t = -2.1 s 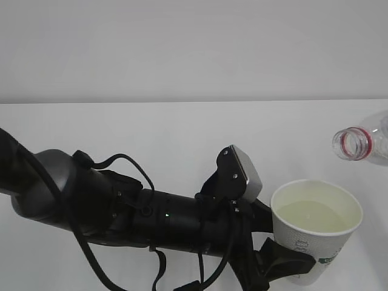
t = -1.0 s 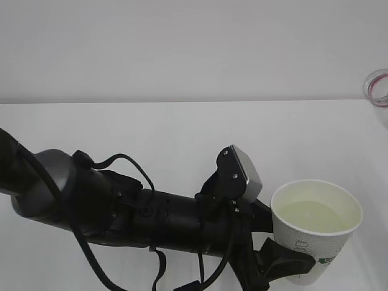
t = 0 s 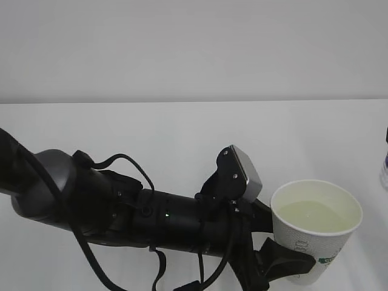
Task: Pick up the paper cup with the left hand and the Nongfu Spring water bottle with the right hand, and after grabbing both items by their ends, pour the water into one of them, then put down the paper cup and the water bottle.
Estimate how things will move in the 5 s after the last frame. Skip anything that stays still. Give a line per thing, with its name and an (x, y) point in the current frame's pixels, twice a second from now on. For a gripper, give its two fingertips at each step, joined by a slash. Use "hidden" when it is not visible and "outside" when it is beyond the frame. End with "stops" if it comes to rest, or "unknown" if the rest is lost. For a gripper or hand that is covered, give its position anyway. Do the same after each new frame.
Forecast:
white paper cup: (315, 229) (315, 228) (314, 227) (314, 226) (314, 226) (314, 226) (314, 226) (314, 225) (313, 223) stops
clear water bottle with red label: (387, 167) (383, 155) (378, 146) (371, 142) (366, 140) (360, 140) (358, 141) (357, 142) (356, 144) (356, 145) (356, 150)
robot's left gripper: (291, 230)/(309, 261) (291, 230)/(309, 261) (290, 228)/(309, 258) (290, 227)/(309, 257) (290, 227)/(309, 257) (290, 227)/(309, 257) (290, 227)/(309, 257) (290, 227)/(309, 256) (290, 226)/(309, 256) (289, 223)/(308, 251) (289, 223)/(308, 251)
robot's right gripper: outside (375, 135)/outside (357, 142)/(385, 138) (346, 150)/(373, 146) (339, 152)/(364, 148) (329, 146)/(354, 144) (328, 153)/(352, 150) (326, 153)/(354, 150) (324, 150)/(357, 147) (324, 151)/(357, 148) (329, 171)/(363, 168)

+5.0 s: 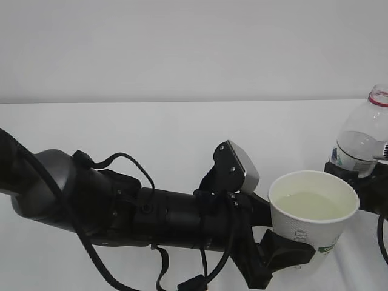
white paper cup: (312, 221) (312, 221) (312, 221) (312, 221) (312, 221) (293, 204) (258, 175) (229, 153) (209, 141) (188, 129) (160, 116)
clear water bottle with red label: (356, 150) (360, 157) stops
robot's left gripper: (289, 223)/(308, 251) (289, 223)/(308, 251) (289, 223)/(308, 251) (289, 223)/(308, 251) (289, 223)/(308, 251) (281, 214)/(300, 241) (239, 176)/(255, 193) (216, 161)/(232, 174) (199, 148)/(214, 160) (180, 135)/(195, 145) (153, 125)/(168, 133)
robot's right gripper: (329, 171)/(363, 168) (334, 179)/(369, 176) (331, 181)/(370, 177) (341, 184)/(381, 180) (359, 184)/outside (373, 164)/outside (377, 154)/outside (377, 127)/outside (377, 125)/outside (373, 126)/outside (376, 125)/outside

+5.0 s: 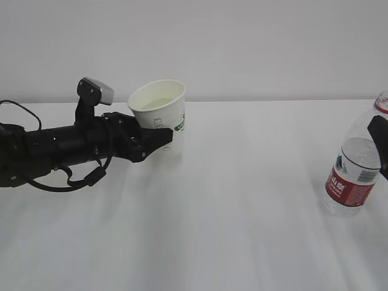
white paper cup: (160, 116) (135, 111) (114, 114) (94, 118) (80, 123) (72, 127) (63, 141) (53, 144) (52, 144) stops
robot's left gripper: (153, 125)/(168, 133) (128, 119)/(143, 126) (108, 125)/(124, 130) (89, 127)/(106, 130) (75, 133)/(94, 135) (66, 139)/(86, 139) (55, 154)/(76, 155) (45, 156)/(67, 155) (45, 156)/(67, 155) (45, 156)/(67, 155) (42, 159)/(67, 159)
robot's right gripper: (376, 125)/outside (379, 124)/outside (384, 123)/outside (384, 123)/outside (385, 123)/outside (387, 122)/outside stops

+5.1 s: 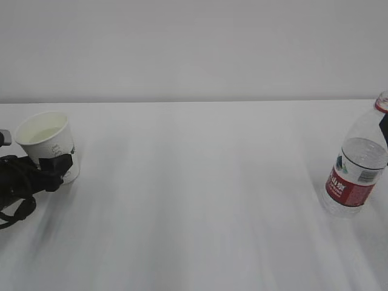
robot's left gripper: (41, 160)/(67, 159) (39, 160)/(67, 159) (38, 160)/(66, 159) (36, 159)/(67, 158) (36, 159)/(68, 157) (33, 175)/(64, 172) (30, 195)/(61, 192) (42, 192)/(70, 193) (44, 172)/(71, 172) (31, 134)/(58, 133) (14, 96)/(41, 95)
robot's right gripper: outside outside outside outside outside outside outside (379, 124)/outside outside outside outside

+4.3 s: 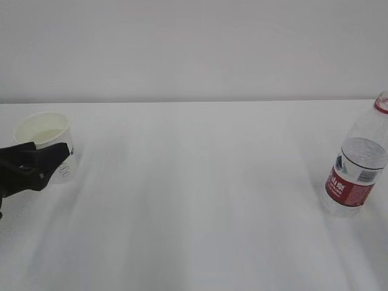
robot's left gripper: (36, 147)/(63, 147) (24, 112)/(50, 112) outside/(21, 73) outside outside outside outside outside stops

